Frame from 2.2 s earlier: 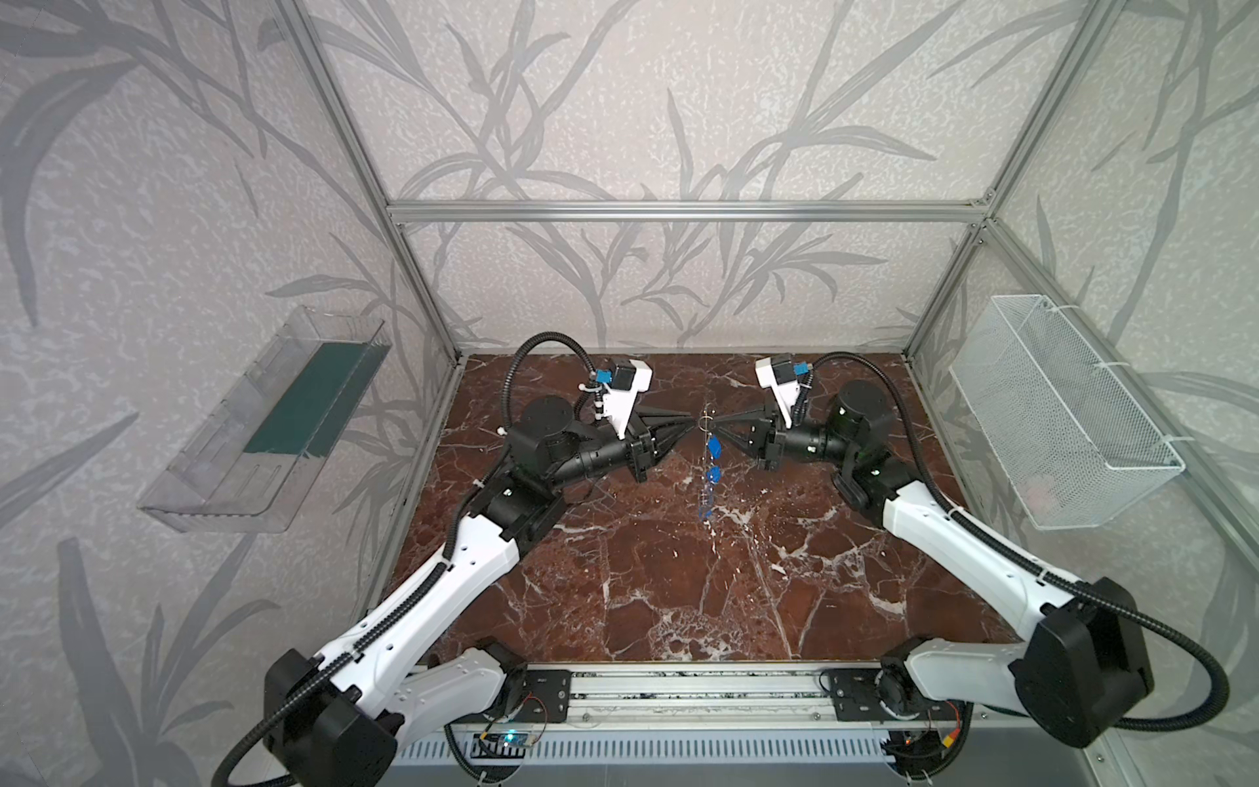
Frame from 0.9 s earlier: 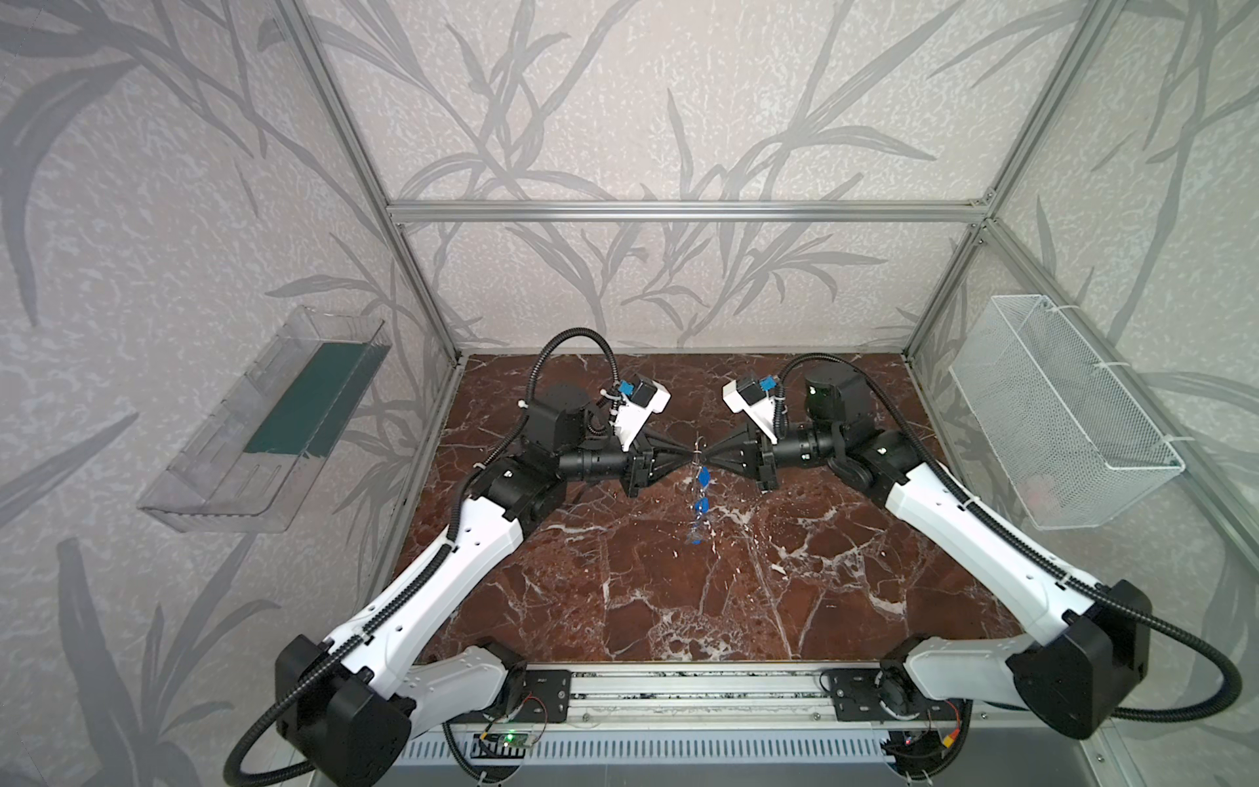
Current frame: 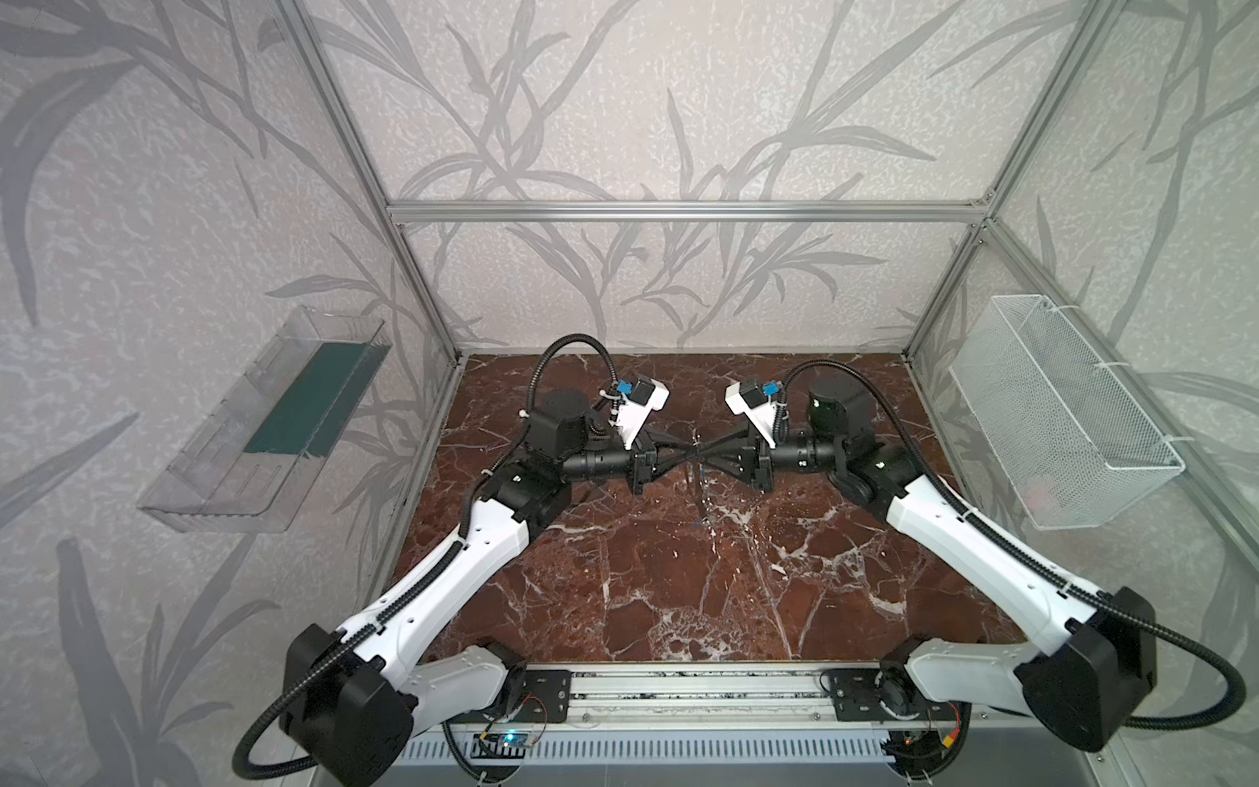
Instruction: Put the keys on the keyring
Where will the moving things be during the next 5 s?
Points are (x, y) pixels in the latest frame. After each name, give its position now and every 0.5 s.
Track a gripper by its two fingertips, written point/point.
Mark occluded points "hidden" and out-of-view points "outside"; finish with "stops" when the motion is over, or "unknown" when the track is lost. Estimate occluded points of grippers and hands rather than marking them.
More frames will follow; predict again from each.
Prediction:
metal keyring holder with blue keys: (698, 482) (703, 461) (687, 458) (697, 453) (705, 453) (702, 458) (698, 460) (706, 458) (706, 462) (708, 462) (720, 468)
left gripper: (696, 447)/(696, 453) (698, 415)/(698, 421) (700, 406)/(700, 412) (700, 407)/(700, 413) (701, 411)/(701, 416) (703, 414)/(703, 420) (704, 415)/(704, 421) (704, 415)/(704, 421) (706, 417)/(706, 423) stops
right gripper: (696, 451)/(696, 456) (711, 434)/(713, 445) (695, 442)/(694, 455) (705, 434)/(700, 450) (714, 426)/(710, 443) (710, 422)/(706, 443) (710, 423)/(706, 445) (712, 431)/(708, 445) (712, 435)/(710, 445) (712, 433)/(712, 441) (724, 421)/(724, 429)

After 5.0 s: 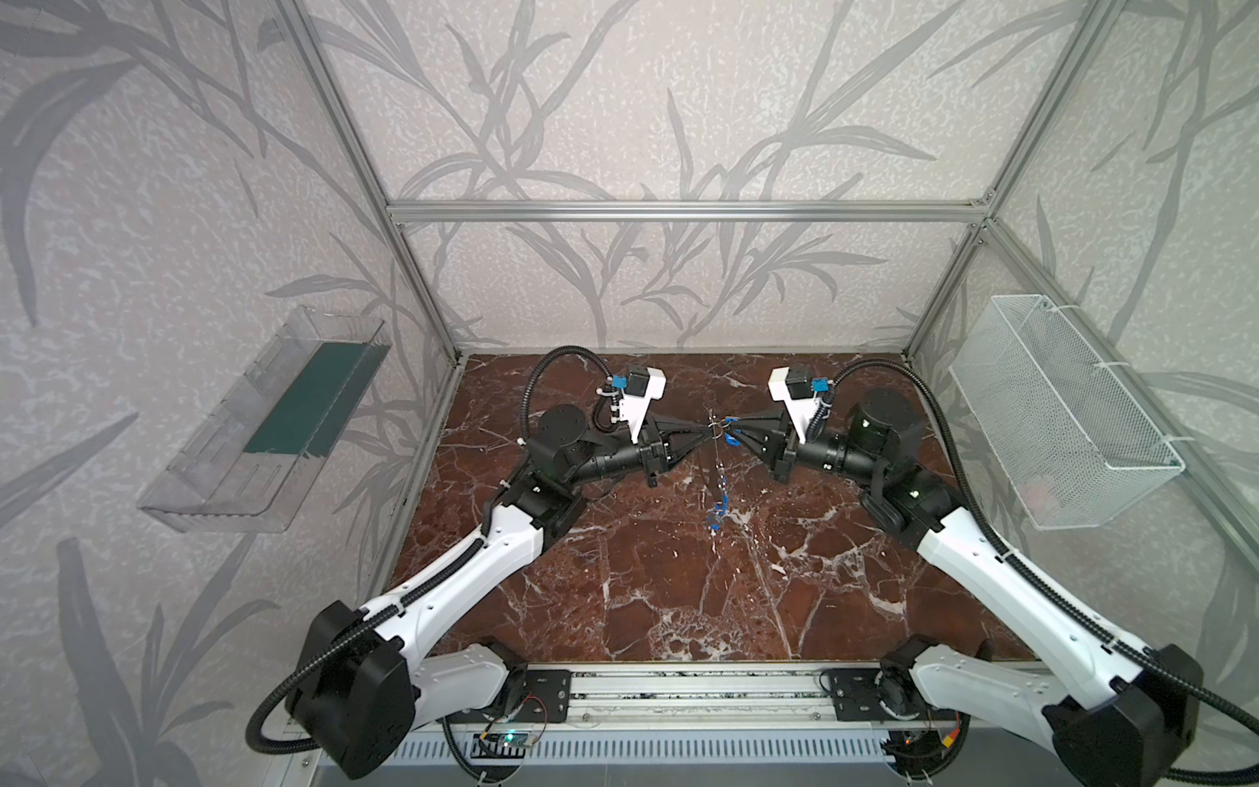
metal keyring holder with blue keys: (720, 468) (724, 464) (713, 443) (690, 425) (651, 403) (669, 441) (687, 465) (700, 477) (707, 485) stops
left gripper: (712, 425)/(712, 431) (716, 423)/(716, 431) (683, 419)/(694, 434) (626, 427)/(655, 447) (620, 427)/(649, 447) (622, 429)/(651, 447) (622, 431)/(653, 447) (622, 432)/(655, 447) (616, 432)/(654, 445) (590, 433)/(630, 442) (545, 437)/(572, 441)
right gripper: (724, 421)/(724, 429) (732, 413)/(732, 421) (720, 405)/(720, 413) (694, 390)/(694, 397) (661, 380)/(665, 390) (683, 435)/(687, 445) (706, 479)/(713, 489) (722, 504)/(729, 514) (729, 515)/(738, 527) (750, 503)/(757, 518) (795, 468)/(797, 486)

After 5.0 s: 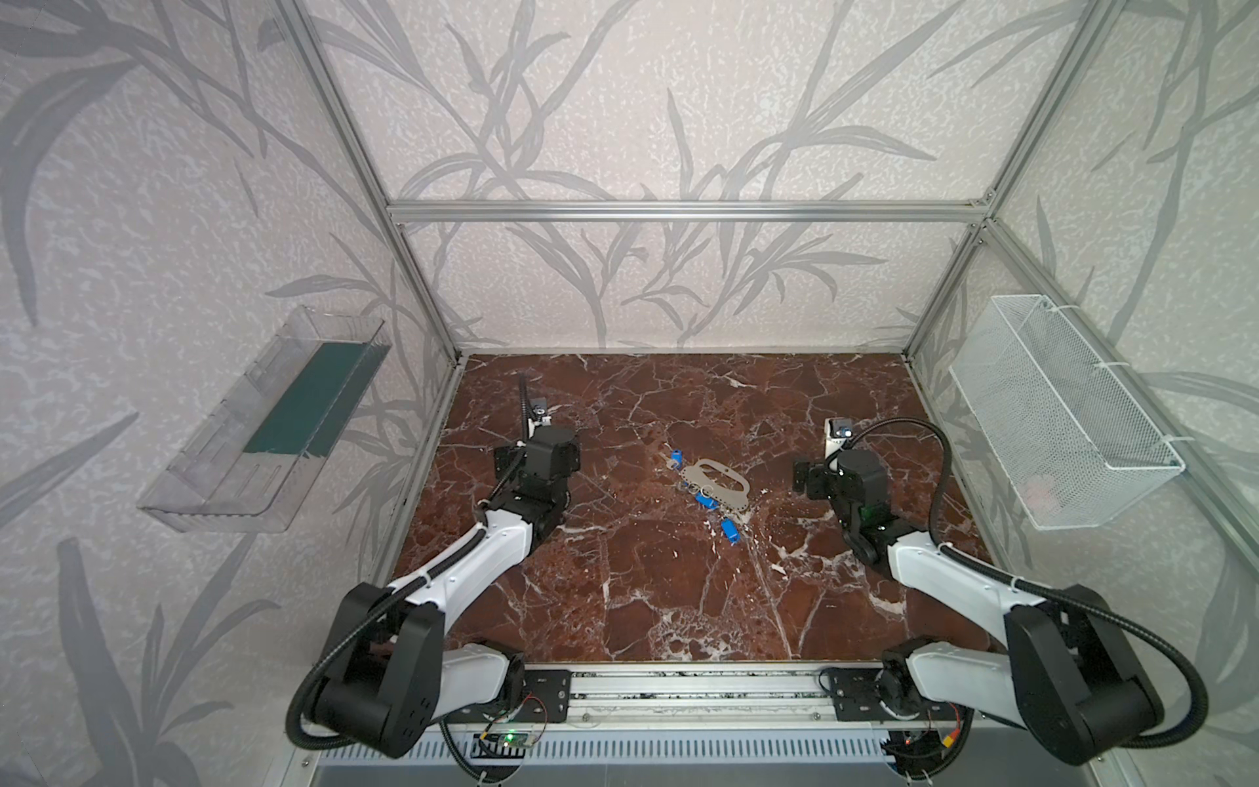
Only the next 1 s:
left gripper: (545, 437)/(572, 441) (519, 472)/(553, 472) (527, 468)/(557, 468)

